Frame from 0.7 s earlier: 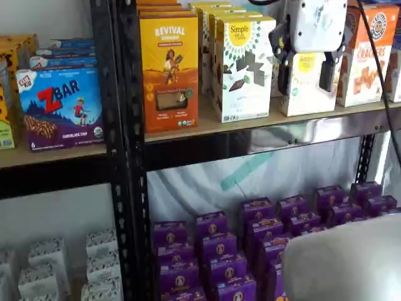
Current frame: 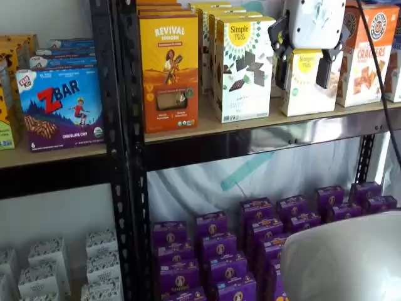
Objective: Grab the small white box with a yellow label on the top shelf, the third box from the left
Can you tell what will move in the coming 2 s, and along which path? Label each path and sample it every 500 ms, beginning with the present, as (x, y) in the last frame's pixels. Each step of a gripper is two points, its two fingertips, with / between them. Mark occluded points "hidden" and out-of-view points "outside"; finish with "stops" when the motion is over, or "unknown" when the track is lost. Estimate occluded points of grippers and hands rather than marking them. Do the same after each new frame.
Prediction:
white gripper with black fingers: (281, 89)/(323, 87) (285, 86)/(324, 81) (287, 84)/(325, 78) (289, 80)/(325, 76) (289, 77)/(325, 73)

